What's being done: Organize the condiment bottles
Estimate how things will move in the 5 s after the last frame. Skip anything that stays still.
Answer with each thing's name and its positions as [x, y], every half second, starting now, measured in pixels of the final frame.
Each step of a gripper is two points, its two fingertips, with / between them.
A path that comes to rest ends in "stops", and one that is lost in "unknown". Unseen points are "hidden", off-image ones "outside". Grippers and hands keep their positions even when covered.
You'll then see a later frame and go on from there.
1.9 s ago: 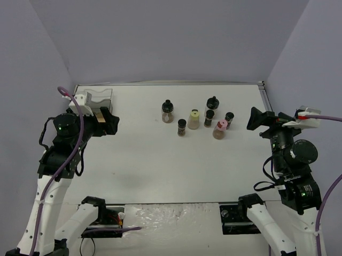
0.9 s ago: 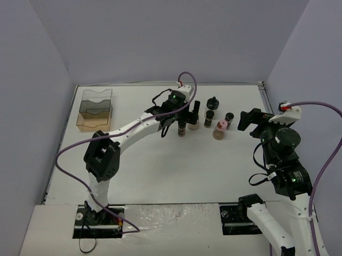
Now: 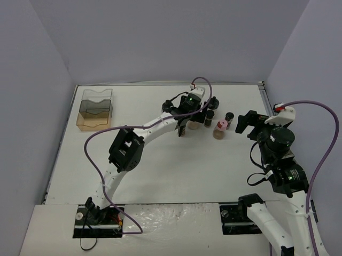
yellow-capped bottle: [194, 119] [192, 109] [172, 86] [104, 75] [91, 83] [90, 85] [91, 89] [92, 93] [92, 94] [92, 94] hidden
robot's left gripper: [189, 113]/[203, 117] [191, 113]/[199, 115] [164, 69]/[174, 71] [91, 71]/[100, 69] [82, 82]/[90, 80] [84, 82]/[92, 80] [85, 86]/[92, 84] [84, 90]/[92, 87] [82, 95]/[97, 90] [79, 83]/[98, 77] [116, 115]/[136, 116]
robot's right gripper: [240, 116]/[263, 120] [239, 117]/[263, 121] [238, 117]/[262, 121] [230, 118]/[252, 121] [225, 120]/[247, 122] [224, 121]/[246, 124] [224, 122]/[245, 124] [223, 123]/[244, 125] [221, 123]/[242, 126] [215, 122]/[235, 125] [213, 122]/[229, 126]

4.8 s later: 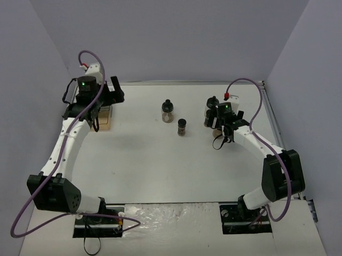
pink-capped bottle: [220, 130] [216, 129] [197, 127] [154, 123] [150, 133] [150, 133] [150, 133] [150, 133] [138, 121] [111, 91] [104, 88]
robot's left gripper: [102, 97]/[122, 94] [115, 117]/[135, 119] [113, 119]/[133, 121] [96, 117]/[119, 117] [105, 126]/[126, 127] [122, 123]/[141, 124] [139, 126]/[157, 127] [138, 129]/[155, 129] [142, 128]/[151, 128] [105, 91]/[115, 88] [99, 91]/[108, 89]
robot's right gripper: [213, 122]/[231, 126] [215, 123]/[225, 125] [191, 120]/[201, 118] [148, 123]/[155, 119] [144, 138]/[156, 129] [154, 127]/[171, 115] [190, 120]/[212, 112] [198, 124]/[220, 118] [200, 125]/[221, 119] [199, 126]/[220, 120] [195, 128]/[216, 121]

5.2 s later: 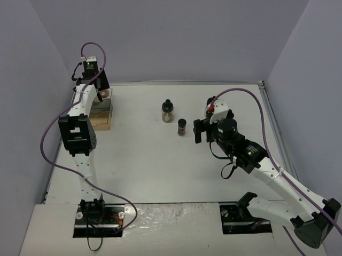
black-lidded jar of brown seasoning: [168, 111] [168, 111] [168, 111] [168, 111] [168, 111] [168, 111] [168, 111] [156, 109] [118, 103] [91, 99] [89, 99]
robot's left gripper: [97, 89]/[106, 87] [99, 92]/[107, 90] [98, 96]/[112, 93] [102, 98]/[118, 94] [152, 99]/[167, 105] [159, 106]/[172, 113] [165, 105]/[175, 111] [160, 108]/[168, 112] [112, 97]/[123, 97] [80, 97]/[91, 94] [78, 95]/[89, 92]
robot's right gripper: [194, 129]/[215, 122] [194, 131]/[214, 124] [194, 131]/[214, 124] [194, 131]/[215, 125] [196, 130]/[217, 123] [195, 130]/[216, 123] [195, 131]/[215, 125] [194, 132]/[215, 126] [192, 131]/[212, 125] [190, 131]/[209, 124] [189, 132]/[208, 125]

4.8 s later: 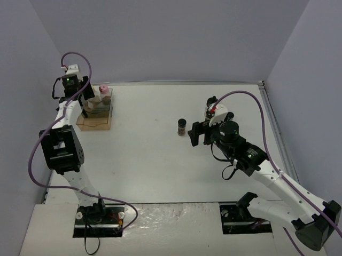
black-lidded jar of brown seasoning: [88, 98] [89, 101] [91, 104] [90, 104] hidden [89, 105] stops
black-lidded jar of white seasoning: [212, 107] [212, 107] [212, 107] hidden [212, 107] [212, 107] [211, 106] [173, 105] [153, 125] [151, 131] [151, 131]
robot's left gripper: [79, 95]/[90, 92] [80, 98]/[91, 95] [83, 102]/[93, 100] [78, 107]/[95, 101] [92, 114]/[110, 107] [105, 122]/[124, 119] [105, 122]/[124, 119] [101, 122]/[120, 118] [99, 121]/[118, 117] [102, 121]/[121, 117] [115, 118]/[133, 118]
robot's right gripper: [189, 131]/[209, 124] [189, 133]/[208, 126] [188, 134]/[207, 127] [187, 129]/[207, 122] [202, 104]/[222, 104] [204, 105]/[220, 106] [206, 103]/[217, 103] [166, 100]/[177, 95] [145, 127]/[153, 119] [145, 132]/[154, 124] [152, 129]/[167, 116]

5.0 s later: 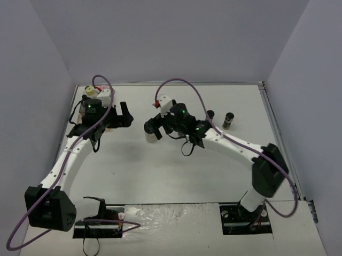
black-lidded jar of white seasoning: [151, 131] [151, 131] [151, 131] [151, 131] [147, 128] [109, 100] [99, 101] [101, 101] [102, 103] stops
robot's left gripper: [115, 118]/[133, 118] [138, 125]/[156, 129] [139, 128]/[157, 131] [143, 125]/[156, 127] [137, 120]/[148, 121] [97, 95]/[108, 92] [89, 98]/[100, 95] [93, 99]/[103, 96] [95, 103]/[105, 100] [93, 105]/[110, 100] [150, 106]/[168, 111]
robot's right gripper: [152, 129]/[167, 116] [192, 123]/[212, 115] [194, 124]/[215, 117] [196, 124]/[217, 117] stops

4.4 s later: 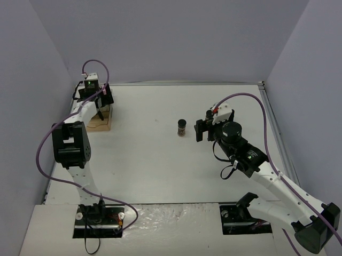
slim black-capped brown spice shaker: [182, 127] [182, 127] [182, 127] [180, 127] [162, 117] hidden hidden hidden hidden hidden [83, 119]
robot's left gripper: [92, 104]/[109, 100] [138, 102]/[156, 105] [171, 119]/[186, 128] [176, 118]/[188, 125] [175, 121]/[182, 124] [106, 101]/[114, 100] [76, 112]/[83, 109] [78, 115]/[85, 112] [77, 118]/[88, 113] [73, 114]/[90, 104] [114, 114]/[134, 115]
robot's right gripper: [195, 126]/[216, 119] [196, 125]/[217, 119] [201, 127]/[222, 121] [203, 128]/[225, 122] [204, 128]/[226, 122] [204, 128]/[226, 122] [203, 129]/[225, 122] [203, 129]/[224, 123] [202, 130]/[223, 124] [200, 124]/[221, 121] [202, 113]/[218, 113]

